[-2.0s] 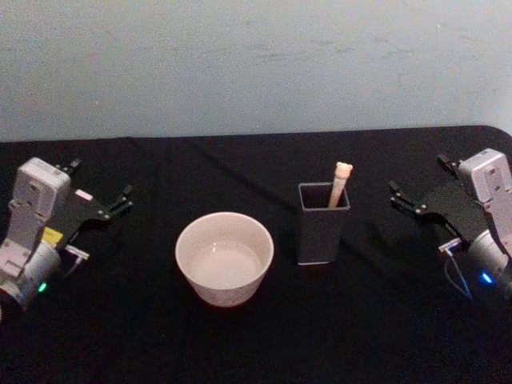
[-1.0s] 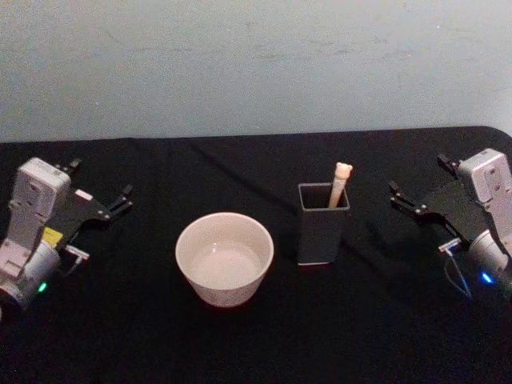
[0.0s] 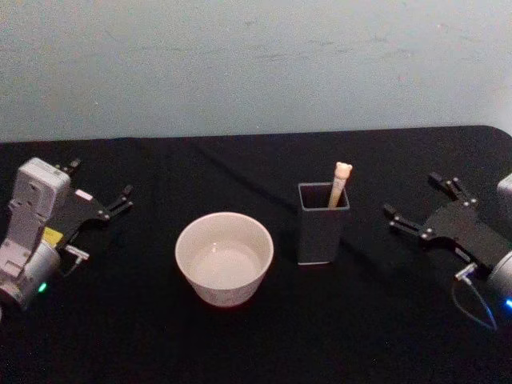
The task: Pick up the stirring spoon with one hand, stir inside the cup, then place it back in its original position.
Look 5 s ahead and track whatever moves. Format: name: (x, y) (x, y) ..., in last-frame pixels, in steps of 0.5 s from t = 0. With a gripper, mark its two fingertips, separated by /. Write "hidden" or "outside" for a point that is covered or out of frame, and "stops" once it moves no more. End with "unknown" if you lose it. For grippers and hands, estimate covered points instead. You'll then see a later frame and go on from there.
metal spoon with cream handle: (332, 210) (332, 210) (332, 210) (332, 210) (332, 210) (332, 210) (332, 210) (333, 210) (334, 208) (336, 199) (325, 187)
robot's right gripper: (390, 208)/(433, 178) (362, 206)/(402, 176) (338, 192)/(376, 165) (325, 186)/(362, 160) (323, 184)/(360, 158) (323, 184)/(360, 158) (328, 180)/(355, 161) (337, 175)/(348, 167) (338, 174)/(347, 168) (340, 164)/(349, 159) (352, 129)/(362, 123)

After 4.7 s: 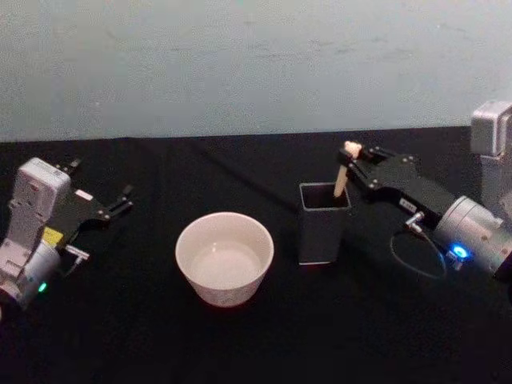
metal spoon with cream handle: (337, 195) (317, 182) (296, 169) (276, 155) (249, 203) (226, 237) (215, 242) (223, 227) (238, 231) (242, 236) (243, 231)
robot's right gripper: (345, 154)/(354, 148) (355, 111)/(364, 106) (341, 78)/(351, 72) (287, 107)/(296, 100) (247, 165)/(254, 156) (221, 200)/(227, 190) (197, 216)/(204, 206) (210, 186)/(217, 177) (234, 189)/(242, 179) (220, 215)/(226, 205) (203, 206)/(210, 196)

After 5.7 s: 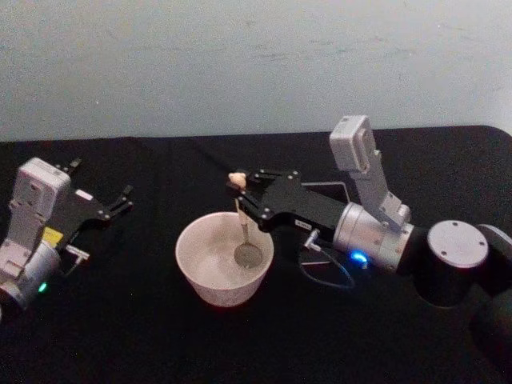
metal spoon with cream handle: (244, 224) (233, 222) (221, 220) (227, 224) (236, 233) (218, 245) (222, 222) (239, 228) (238, 213) (260, 178) (292, 144)
robot's right gripper: (232, 185)/(239, 176) (224, 206)/(231, 197) (200, 193)/(207, 184) (226, 172)/(234, 164) (231, 197)/(239, 189) (211, 208)/(218, 199) (215, 185)/(223, 176) (235, 189)/(243, 181) (234, 178)/(242, 170) (260, 127)/(269, 121) (306, 98)/(316, 93)

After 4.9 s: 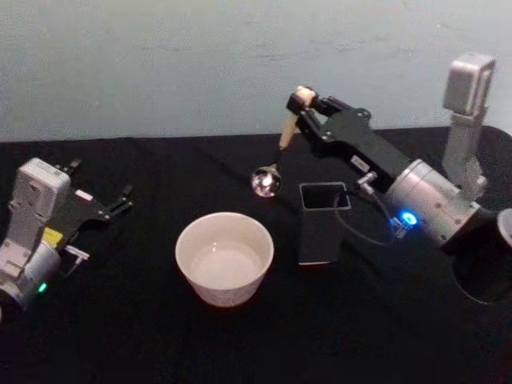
metal spoon with cream handle: (283, 146) (329, 139) (335, 157) (333, 182) (331, 197) (331, 204) (332, 205) (332, 207) stops
robot's right gripper: (295, 100)/(305, 96) (346, 94)/(356, 89) (352, 113)/(362, 109) (343, 140)/(353, 136) (338, 158)/(348, 154) (339, 167)/(348, 163) (339, 166)/(349, 163) (336, 167)/(351, 161) (327, 170)/(359, 157) (325, 168)/(365, 151) (381, 118)/(433, 107)

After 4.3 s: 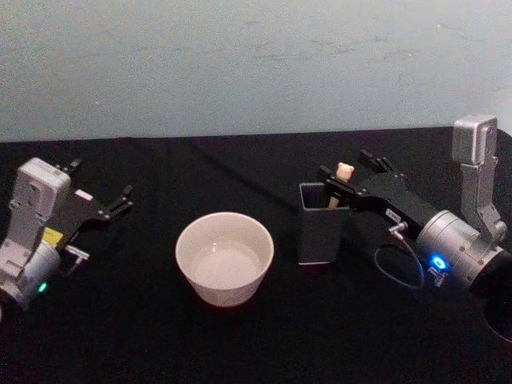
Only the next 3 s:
robot's right gripper: (324, 172)/(363, 156) (352, 128)/(400, 114) (390, 153)/(441, 144) (384, 183)/(432, 175) stops

